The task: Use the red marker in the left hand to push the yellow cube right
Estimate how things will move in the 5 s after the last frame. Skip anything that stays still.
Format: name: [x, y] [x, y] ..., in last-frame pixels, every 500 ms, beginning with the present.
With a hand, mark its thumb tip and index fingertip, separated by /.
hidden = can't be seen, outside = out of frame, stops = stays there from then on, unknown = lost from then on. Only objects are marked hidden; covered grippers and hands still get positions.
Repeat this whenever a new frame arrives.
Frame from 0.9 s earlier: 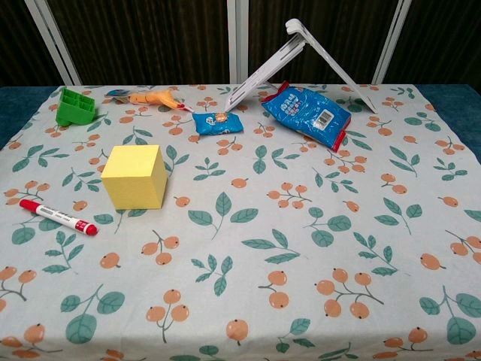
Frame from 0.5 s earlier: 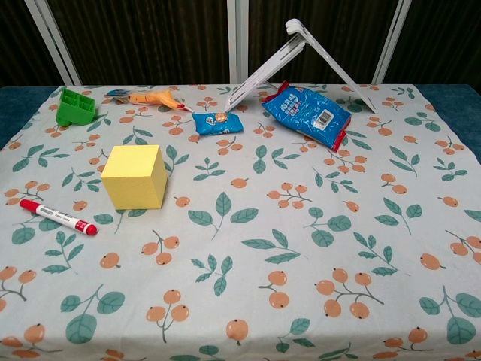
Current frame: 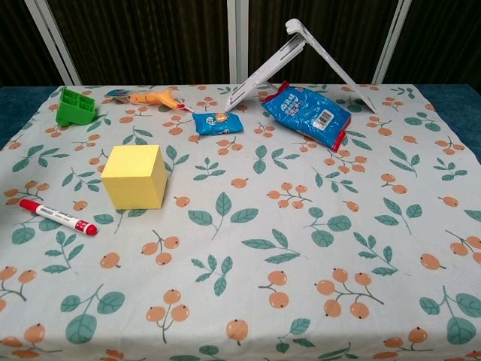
red and white marker: [59, 217] [59, 217] [59, 217] [59, 217] [59, 217] [59, 217] [56, 213] [40, 197] [58, 187] [98, 181] [143, 172]
yellow cube: [135, 177] [135, 177] [135, 177] [135, 177] [135, 177] [135, 177] [135, 177] [135, 177] [136, 177] [159, 174] [204, 167]
left robot hand: outside [8, 214]/[42, 183] [35, 216]/[63, 193] [47, 218]/[69, 199] [54, 223]/[68, 207] [53, 223]/[59, 212] [47, 220]/[52, 207] [34, 206]/[38, 191] [54, 196]/[58, 182] [93, 188]/[98, 175] [136, 179]/[141, 166]

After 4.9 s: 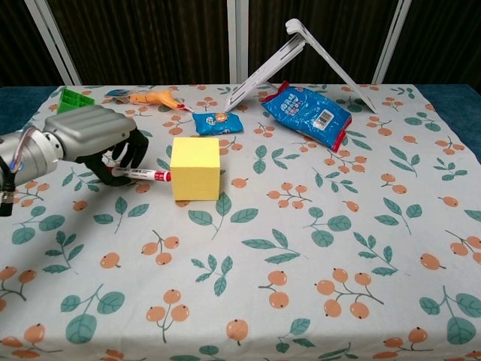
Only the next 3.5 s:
red and white marker: [135, 174] [176, 164] [159, 170] [192, 164] [231, 165] [181, 162] [159, 169] [156, 171]
yellow cube: [195, 168] [240, 161] [238, 162] [256, 160] [293, 159] stops
left robot hand: [128, 180]/[133, 168] [171, 171]/[175, 159] [153, 177]/[158, 165] [186, 170]/[191, 158] [225, 171]/[229, 159] [177, 168]/[180, 156] [139, 164]/[163, 133] outside

